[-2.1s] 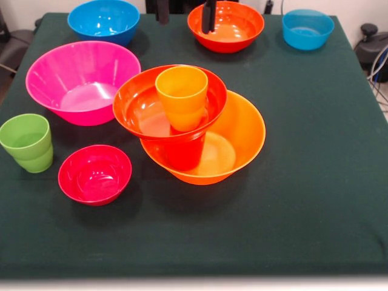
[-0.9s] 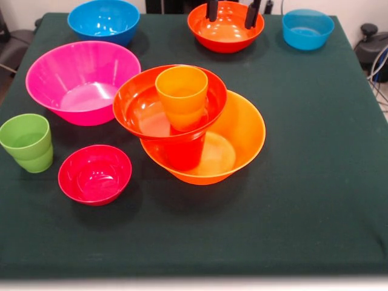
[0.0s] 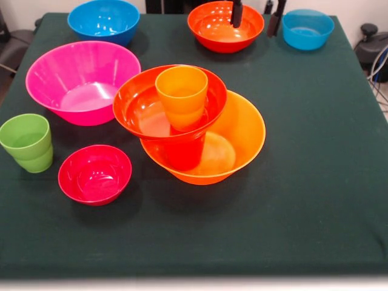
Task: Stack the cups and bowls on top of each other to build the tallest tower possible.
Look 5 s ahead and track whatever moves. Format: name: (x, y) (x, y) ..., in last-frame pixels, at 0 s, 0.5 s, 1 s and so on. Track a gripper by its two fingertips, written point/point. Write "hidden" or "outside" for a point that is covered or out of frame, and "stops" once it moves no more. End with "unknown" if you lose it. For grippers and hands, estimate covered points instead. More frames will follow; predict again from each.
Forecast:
robot gripper: (236, 26)/(272, 36) (252, 27)/(287, 38) (271, 25)/(305, 35) (298, 23)/(332, 33) (311, 23)/(344, 34) (310, 23)/(341, 34) (307, 22)/(337, 32) (315, 16)/(343, 26) (311, 20)/(337, 31) (302, 20)/(326, 33) (296, 26)/(318, 39)

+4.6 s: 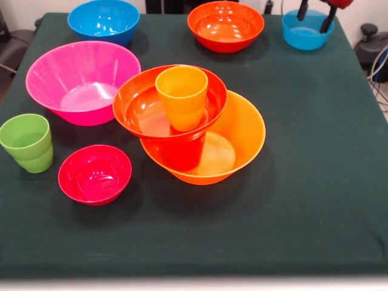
robot gripper: (300, 19)/(323, 33) (294, 28)/(316, 41) (292, 34)/(313, 47) (295, 31)/(316, 44) (300, 25)/(320, 39) (302, 26)/(322, 40) (304, 26)/(322, 41) (307, 26)/(325, 41) (309, 26)/(327, 41) (305, 27)/(322, 42) (301, 28)/(318, 43)

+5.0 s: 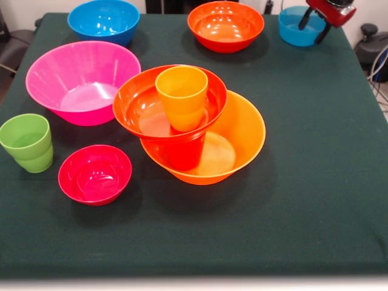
translucent light blue bowl: (303, 26) (290, 24) (293, 21) (299, 14) (311, 4) (324, 0) (336, 0) (323, 0) (292, 2) (261, 7) (237, 17)
robot gripper: (301, 28)/(318, 43) (305, 31)/(312, 38) (307, 28)/(313, 36) (313, 20)/(319, 30) (327, 7)/(332, 17) (343, 0)/(349, 6) (358, 0)/(364, 4) (348, 0)/(355, 11) (314, 2)/(321, 18) (284, 7)/(291, 26) (263, 16)/(269, 36)

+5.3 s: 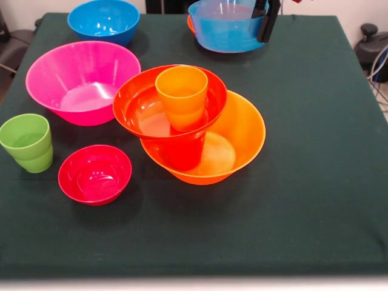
translucent light blue bowl: (229, 24) (225, 33) (227, 30) (233, 22) (232, 17) (227, 10) (216, 14) (206, 25) (206, 33) (207, 42) (207, 56)
robot gripper: (255, 21)/(263, 42) (252, 30)/(259, 52) (254, 27)/(263, 48) (260, 19)/(269, 39) (261, 13)/(271, 33) (259, 4)/(270, 25) (250, 6)/(262, 29) (241, 14)/(253, 38) (239, 27)/(252, 50) (241, 41)/(253, 64) (240, 57)/(253, 78)

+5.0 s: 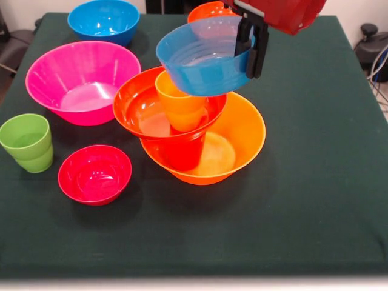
translucent light blue bowl: (207, 56) (204, 52) (191, 32) (180, 24) (180, 27) (181, 31) (182, 37) (180, 41) (179, 44) (178, 48) (178, 50)
robot gripper: (240, 57)/(253, 78) (238, 52)/(250, 73) (225, 27)/(238, 48) (212, 16)/(226, 38) (213, 19)/(226, 42) (214, 25)/(227, 48) (214, 32)/(226, 54) (212, 37)/(225, 59) (211, 41)/(223, 62) (209, 45)/(222, 67) (208, 48)/(221, 69)

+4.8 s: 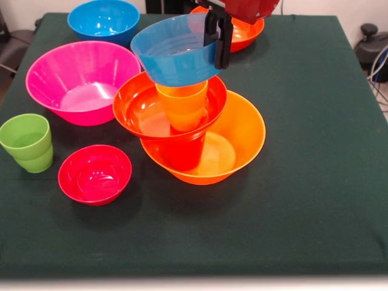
translucent light blue bowl: (178, 50) (178, 50) (172, 53) (165, 56) (162, 58) (170, 61) (176, 62) (179, 62) stops
robot gripper: (209, 47)/(221, 69) (207, 49)/(220, 69) (201, 54)/(212, 73) (193, 56)/(205, 76) (191, 58)/(203, 78) (199, 61)/(211, 80) (205, 62)/(217, 81) stops

